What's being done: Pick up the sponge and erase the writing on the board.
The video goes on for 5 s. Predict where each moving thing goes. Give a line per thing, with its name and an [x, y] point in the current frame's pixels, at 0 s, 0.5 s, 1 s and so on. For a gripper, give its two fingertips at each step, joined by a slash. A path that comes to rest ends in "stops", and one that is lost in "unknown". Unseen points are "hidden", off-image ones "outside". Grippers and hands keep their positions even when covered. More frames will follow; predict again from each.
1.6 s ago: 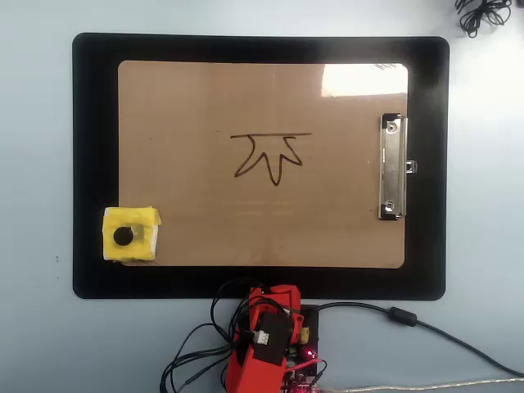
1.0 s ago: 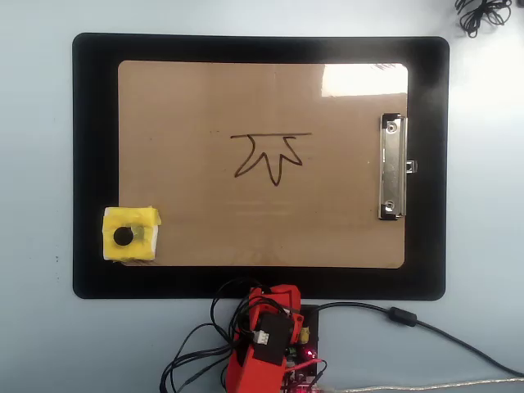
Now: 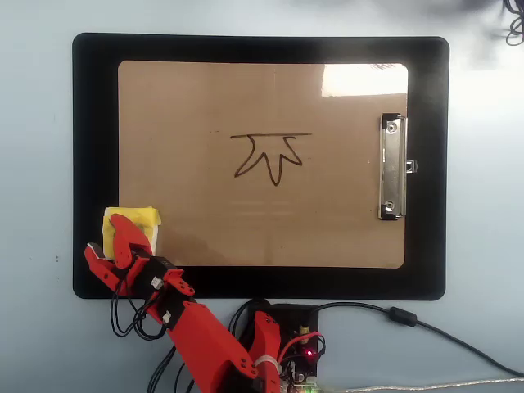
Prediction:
yellow sponge with black knob: [131, 234] [131, 234] [144, 226] [208, 187] [271, 149] [303, 140] [295, 134] [280, 190] [270, 201] [269, 206] [272, 209]
red robot gripper: [88, 245]/[113, 215] [101, 239]/[121, 214] [125, 225]/[142, 205] [196, 178]/[211, 168] [266, 131]/[281, 130] [301, 118]/[316, 122] [292, 112]/[308, 115] [277, 169]/[292, 171] [265, 180]/[280, 181] [265, 185]/[280, 187] [268, 189]/[283, 191]

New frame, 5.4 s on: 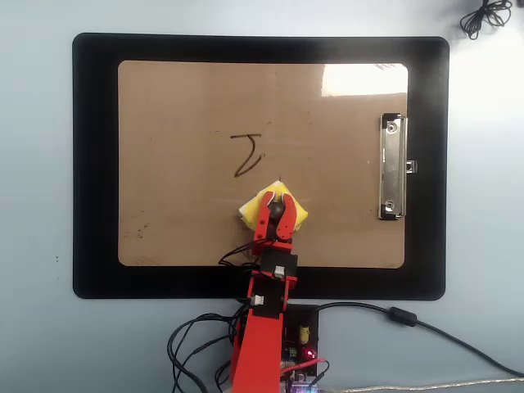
yellow sponge with black knob: [273, 212] [261, 203] [251, 199] [243, 180] [243, 150] [254, 141] [260, 144] [241, 188] [235, 211] [234, 192] [246, 180]
red robot gripper: [270, 192]/[285, 194] [256, 182]/[271, 183] [244, 178]/[260, 178] [236, 160]/[252, 159] [236, 129]/[253, 129] [247, 120]/[264, 121] [255, 123]/[270, 124] [232, 168]/[248, 167] [226, 192]/[242, 190] [226, 173]/[241, 172] [238, 160]/[254, 159]

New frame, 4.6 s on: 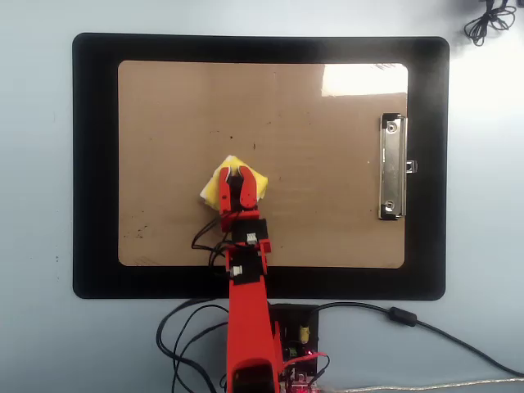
yellow sponge with black knob: [234, 186] [249, 178] [253, 169] [240, 159] [228, 171] [196, 176] [133, 234] [143, 237] stops
red robot gripper: [226, 167]/[242, 166] [241, 158]/[257, 158] [245, 149]/[262, 148] [232, 139]/[249, 138] [219, 152]/[235, 150] [183, 157]/[199, 153] [109, 218]/[128, 206] [127, 230]/[155, 214] [203, 269]/[224, 262] [248, 293]/[265, 291] [248, 293]/[265, 291]

